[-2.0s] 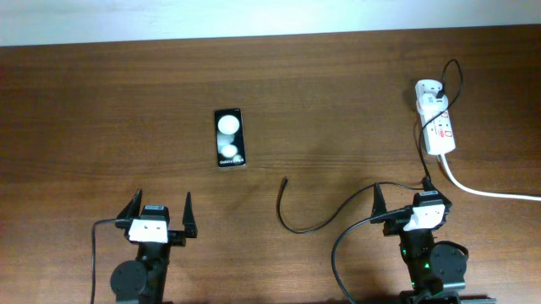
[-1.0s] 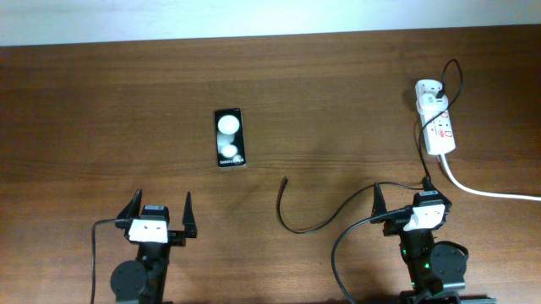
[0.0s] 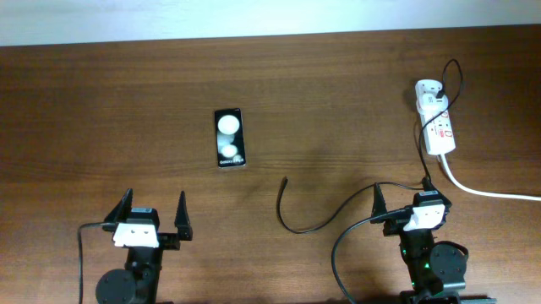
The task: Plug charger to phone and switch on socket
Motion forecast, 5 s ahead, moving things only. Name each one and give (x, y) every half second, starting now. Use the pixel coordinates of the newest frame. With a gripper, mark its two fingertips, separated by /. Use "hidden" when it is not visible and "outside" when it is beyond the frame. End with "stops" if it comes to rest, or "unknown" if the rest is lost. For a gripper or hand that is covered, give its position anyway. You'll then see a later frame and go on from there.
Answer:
robot's left gripper: (132, 190)/(181, 192) (134, 165)/(181, 166) (143, 166)/(187, 165) (143, 164)/(186, 162) (187, 134)/(228, 131) (199, 124)/(240, 117) (209, 119)/(249, 115) (208, 127)/(248, 124) (204, 126)/(243, 122) (205, 122)/(244, 118) (210, 121)/(249, 118)

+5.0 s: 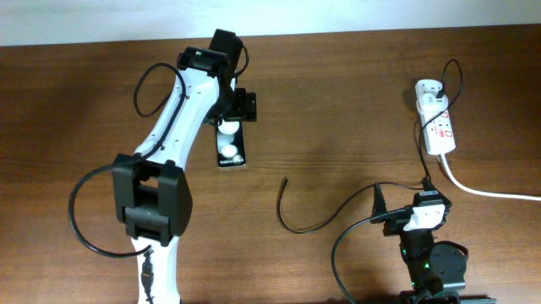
robot's left gripper: (210, 121)/(249, 118) (213, 135)/(250, 132) (209, 137)/(246, 133) (211, 134)/(247, 131) (212, 140)/(248, 137) (215, 140)/(250, 136) (215, 139)/(250, 136) (217, 139)/(249, 135) stops

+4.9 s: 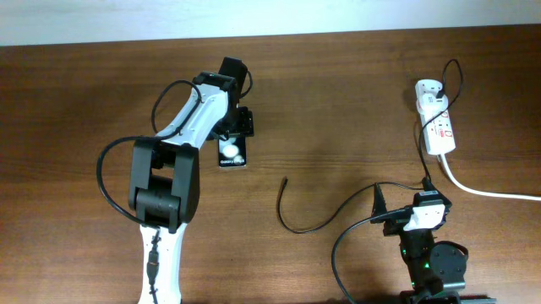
black Galaxy phone: (232, 138) (232, 138) (233, 139) (234, 133) (238, 134) (244, 127) (252, 114) (254, 103) (251, 98) stops
robot's left gripper: (220, 138)/(246, 135) (220, 138)/(246, 135) (221, 139)/(247, 136) (222, 132)/(248, 129) (225, 135)/(251, 132) (234, 135)/(257, 127) (258, 126)/(272, 111) (252, 107)/(252, 83) (252, 108)/(251, 78) stops

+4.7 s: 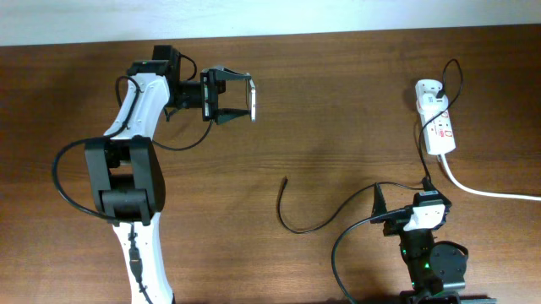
black Galaxy phone: (251, 97) (251, 97) (251, 98) (251, 99) (241, 90) (231, 75) (233, 68) (253, 67) (284, 67) (312, 71) (332, 73)
robot's left gripper: (251, 108)/(250, 77) (251, 108)/(250, 77) (251, 108)/(250, 77) (249, 109)/(251, 82) (231, 99)/(232, 72) (229, 77)/(229, 52) (230, 76)/(228, 50) (248, 80)/(250, 54) (280, 75)/(284, 50) (310, 81)/(316, 54) (325, 82)/(332, 56)
robot's right gripper: (377, 184)/(422, 178) (377, 184)/(422, 178) (377, 184)/(422, 178) (377, 184)/(422, 178) (377, 184)/(422, 178) (377, 183)/(422, 179) (367, 170)/(406, 169) (327, 139)/(355, 140) (301, 123)/(334, 109) (305, 109)/(340, 95) (316, 98)/(352, 92)

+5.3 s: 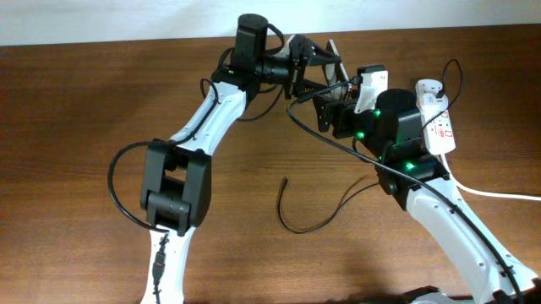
black Galaxy phone: (336, 73) (339, 75) (339, 77) (337, 78) (334, 74) (336, 65) (324, 56) (328, 51) stops
robot's left gripper: (332, 86)/(339, 59) (337, 89)/(346, 63) (337, 89)/(346, 63) (335, 88)/(343, 62) (330, 87)/(339, 52) (294, 59)/(296, 27) (306, 36)/(309, 4) (318, 36)/(322, 3) (324, 35)/(329, 6) (323, 35)/(328, 6) (330, 26)/outside
robot's right gripper: (316, 97)/(352, 92) (324, 96)/(346, 92) (330, 94)/(344, 92) (344, 91)/(345, 91) (351, 88)/(351, 88) (345, 78)/(345, 78) (330, 69)/(330, 69) (335, 65)/(334, 65) stops

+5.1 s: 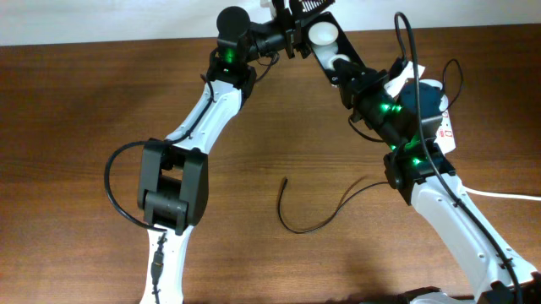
black Galaxy phone: (333, 49) (337, 47) (337, 45) (337, 44) (307, 48) (232, 57) (213, 54) (210, 53) (210, 53) (202, 52) (193, 52)
black charger cable: (380, 182) (380, 182) (380, 182) (380, 182) (380, 182) (380, 182) (380, 182) (380, 182) (380, 182) (376, 179) (370, 175)
robot's left gripper: (330, 26)/outside (341, 27)/(343, 8) (342, 19)/(343, 18) (342, 19)/(343, 18) (326, 14)/(326, 13) (247, 35)/(247, 34) (226, 32)/(226, 32) (223, 32)/(223, 31) stops
robot's right gripper: (337, 64)/(337, 64) (340, 62)/(340, 62) (341, 61)/(341, 61) (341, 61)/(341, 61) (341, 45)/(340, 76) (315, 87)/(331, 109) (290, 167)/(328, 179) (272, 193)/(310, 201) (270, 189)/(304, 201) (285, 188)/(307, 195) (293, 189)/(294, 189)

